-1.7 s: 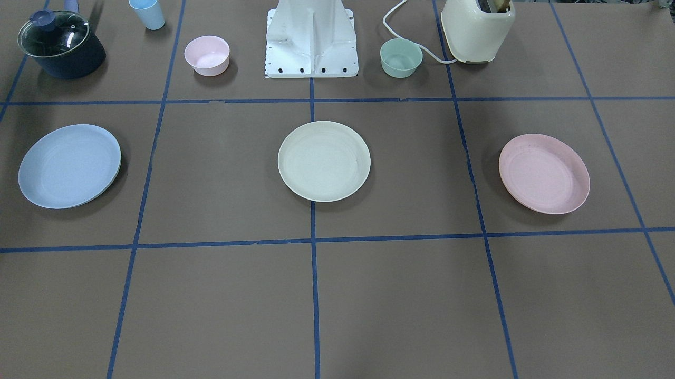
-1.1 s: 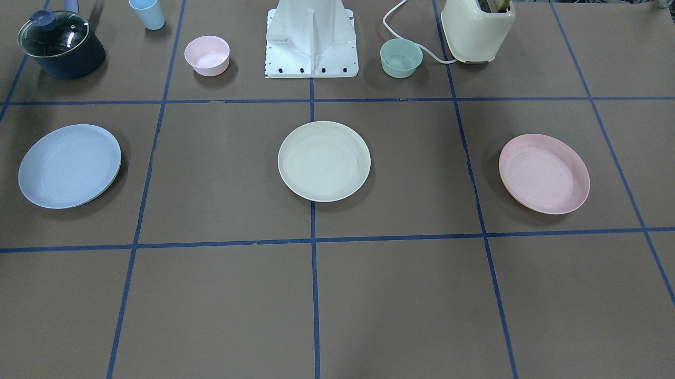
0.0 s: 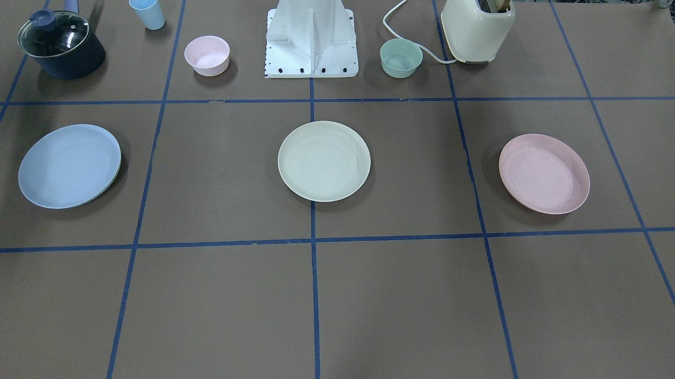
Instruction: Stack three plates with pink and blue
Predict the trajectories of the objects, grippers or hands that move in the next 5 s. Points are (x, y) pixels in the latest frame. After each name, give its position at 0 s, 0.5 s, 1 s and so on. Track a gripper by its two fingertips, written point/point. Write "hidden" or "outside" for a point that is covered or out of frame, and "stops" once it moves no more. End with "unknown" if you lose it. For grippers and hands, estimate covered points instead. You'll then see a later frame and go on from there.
pink plate: (544, 174) (544, 174) (544, 174) (544, 174) (544, 174) (544, 174) (544, 174) (543, 175) (540, 177) (507, 174) (463, 167)
robot's left gripper: outside outside (657, 161)/(622, 154) (635, 172)/(604, 166) (615, 175)/(587, 170) (602, 176)/(576, 171) (596, 179)/(574, 175) (587, 181)/(575, 178) (580, 182)/(578, 182) (559, 188)/(557, 187) (511, 170)/(510, 169)

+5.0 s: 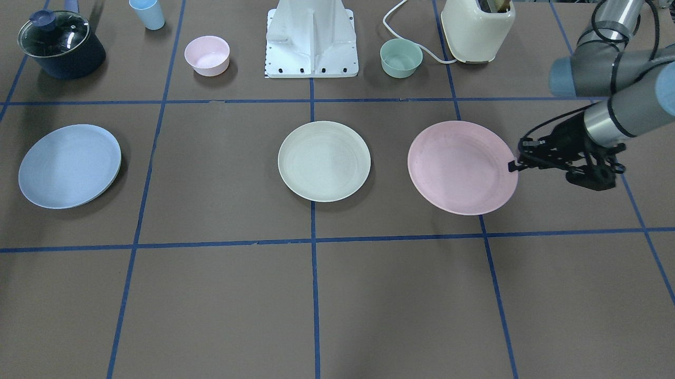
pink plate: (463, 167) (404, 159) (344, 150) (327, 157) stops
blue plate: (70, 165) (70, 165) (70, 165) (70, 165) (70, 165) (72, 168) (77, 172) (85, 176) (161, 178) (227, 174) (279, 158)
robot's left gripper: (511, 170)/(510, 169) (411, 150)/(410, 150) (382, 151)/(381, 151) (379, 152)/(368, 150) (399, 156)/(366, 149) (419, 161)/(385, 155) (421, 160)/(387, 153) (425, 157)/(391, 150) (431, 152)/(397, 144) (461, 159)/(427, 151) (480, 164)/(445, 155)
robot's right gripper: outside outside outside outside (7, 165)/outside (40, 170)/(2, 177) (41, 181)/(18, 186) (40, 183)/(37, 183) (85, 179)/(83, 179) (211, 166)/(210, 166) (272, 143)/(270, 143)

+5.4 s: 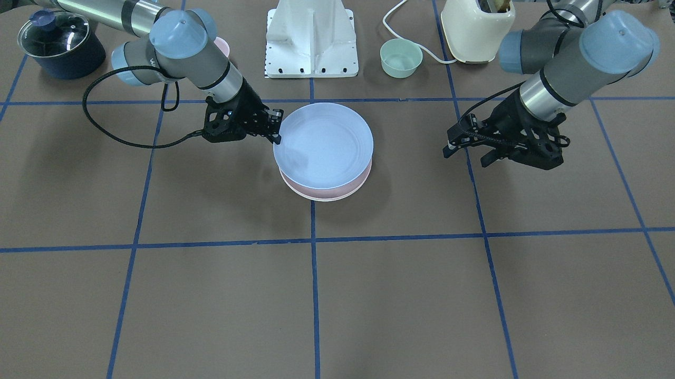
robot's left gripper: (480, 164)/(445, 155) (481, 164)/(446, 155) (523, 170)/(488, 158) (622, 178)/(582, 163) outside/(665, 170) outside/(674, 170) outside/(664, 155) outside/(665, 155) outside/(673, 152) outside outside
robot's right gripper: (280, 141)/(278, 142) (285, 146)/(268, 147) (211, 171)/(178, 173) (72, 188)/(33, 192) outside outside outside outside outside outside outside

